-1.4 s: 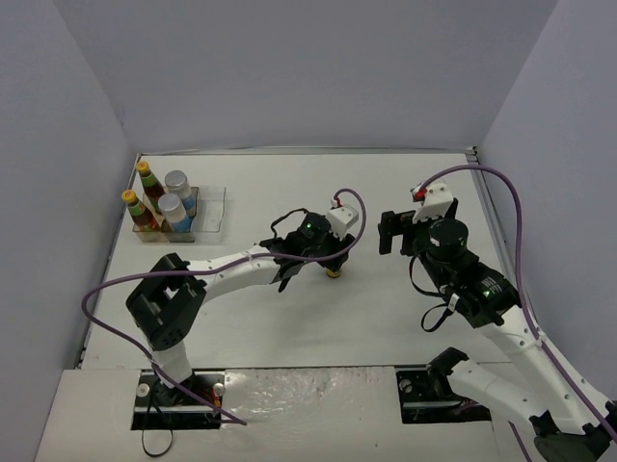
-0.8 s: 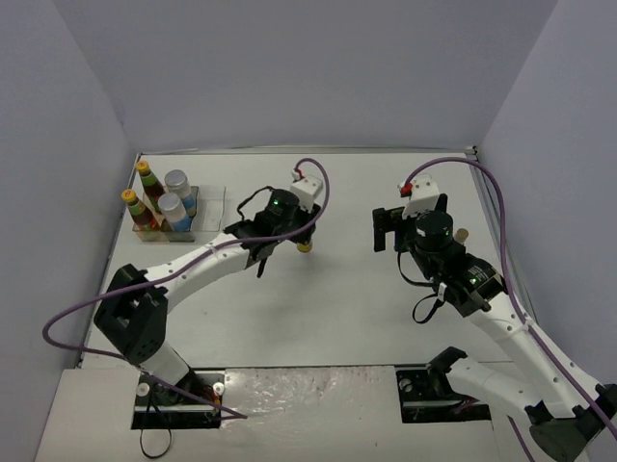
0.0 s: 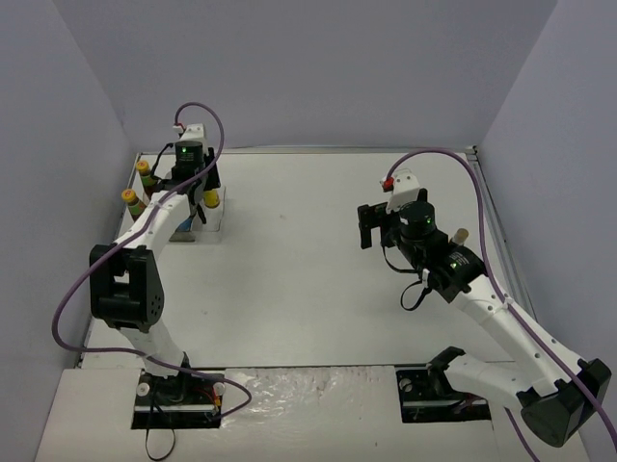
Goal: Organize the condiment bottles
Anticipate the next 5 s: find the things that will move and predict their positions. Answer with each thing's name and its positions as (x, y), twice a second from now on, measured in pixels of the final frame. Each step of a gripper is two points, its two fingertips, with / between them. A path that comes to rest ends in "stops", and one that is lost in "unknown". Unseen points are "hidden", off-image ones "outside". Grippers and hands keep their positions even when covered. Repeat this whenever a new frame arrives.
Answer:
small yellow-label bottle: (452, 249) (452, 249) (452, 249) (452, 249) (452, 249) (452, 249) (451, 248) (440, 246) (340, 242) (298, 245) (293, 246)
robot's left gripper: (201, 178)/(213, 177) (202, 185)/(212, 183) (204, 184)/(215, 182) (195, 183)/(223, 178) (204, 174)/(239, 173) (233, 223)/(267, 230) (227, 229)/(261, 237) (223, 230)/(258, 238) (218, 229)/(253, 236) (209, 236)/(245, 243) (210, 241)/(246, 248)
robot's right gripper: (361, 224)/(399, 213) (363, 222)/(402, 212) (365, 224)/(404, 215) (373, 222)/(412, 217) (434, 222)/(472, 237) (447, 227)/(477, 243) (451, 238)/(460, 243) (442, 235)/(451, 239) (344, 231)/(353, 229) (291, 242)/(299, 236) (279, 251)/(305, 231)

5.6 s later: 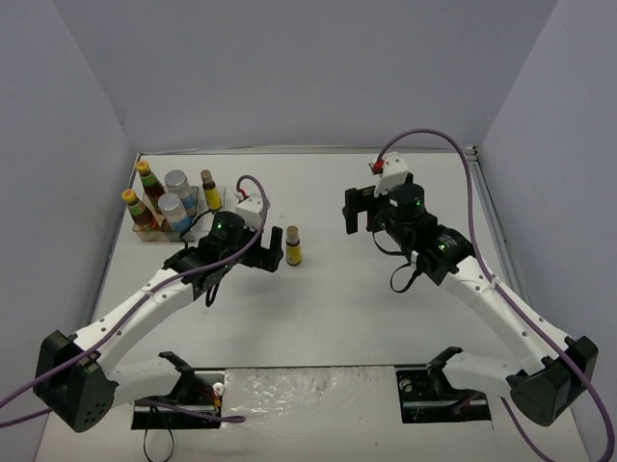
small yellow-label bottle: (293, 246) (293, 246) (290, 249) (235, 219) (204, 207) (208, 215) stops
robot's left gripper: (248, 241)/(281, 253) (274, 229)/(303, 239) (287, 233)/(296, 236) (231, 207)/(241, 207) (196, 194)/(206, 192) (201, 200)/(210, 199) (197, 202)/(214, 199) (179, 193)/(215, 188) (135, 246)/(179, 239) (130, 277)/(174, 269) (135, 283)/(177, 273)
robot's right gripper: (343, 210)/(380, 199) (362, 222)/(400, 214) (369, 224)/(409, 217) (368, 225)/(407, 217) (365, 224)/(403, 216) (368, 222)/(407, 215) (370, 225)/(409, 217) (382, 217)/(424, 210) (423, 215)/(470, 215) (427, 243)/(472, 242) (425, 247)/(470, 246)

